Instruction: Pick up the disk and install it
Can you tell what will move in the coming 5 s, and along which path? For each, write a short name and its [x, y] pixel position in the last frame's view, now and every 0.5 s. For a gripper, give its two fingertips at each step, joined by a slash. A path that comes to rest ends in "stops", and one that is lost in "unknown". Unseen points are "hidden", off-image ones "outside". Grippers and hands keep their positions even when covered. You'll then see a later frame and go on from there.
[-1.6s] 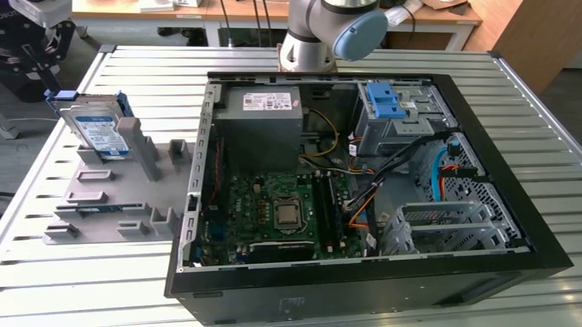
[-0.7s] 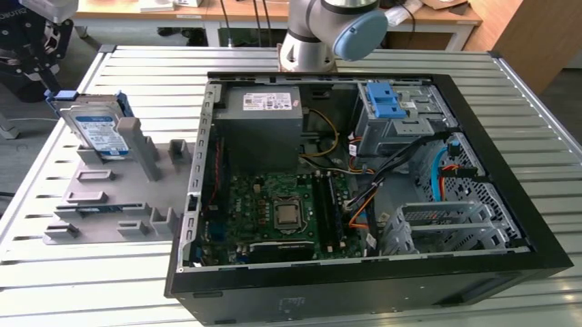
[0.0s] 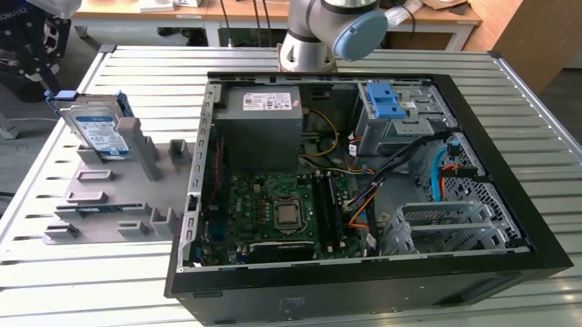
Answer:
gripper: [54, 89]/[54, 89] [54, 89]/[54, 89] [55, 89]/[55, 90] [56, 88]/[56, 88] [57, 88]/[57, 88] [57, 90]/[57, 90] [58, 89]/[58, 89] [60, 87]/[57, 91] [62, 83]/[53, 97] [64, 79]/[51, 99] [66, 80]/[53, 102]

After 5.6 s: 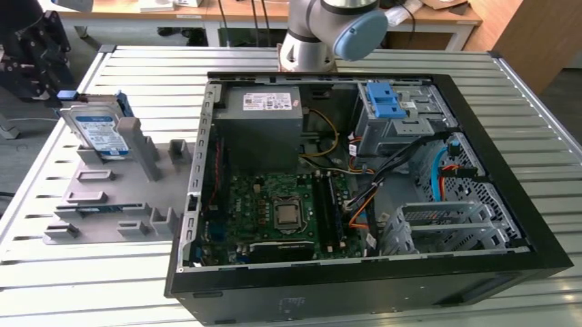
gripper: [69, 84]/[55, 106] [71, 86]/[57, 107] [72, 88]/[59, 109] [73, 90]/[60, 112] [76, 92]/[63, 113] [77, 96]/[65, 117] [77, 101]/[67, 118] [78, 102]/[68, 120] stops

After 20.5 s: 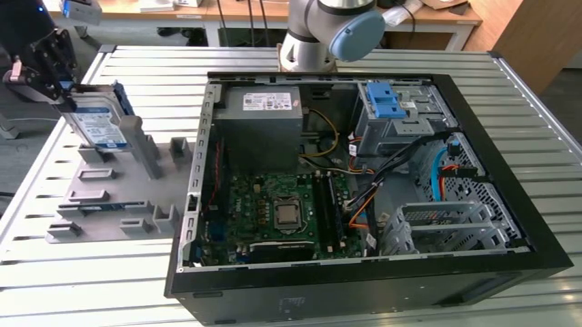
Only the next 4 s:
hard disk in blue caddy: [96, 116] [94, 113] [93, 109] [91, 106] [90, 103] stops
gripper: [75, 100]/[69, 111] [73, 96]/[66, 107] [70, 92]/[64, 103] [68, 88]/[61, 99] [66, 85]/[58, 96] stops

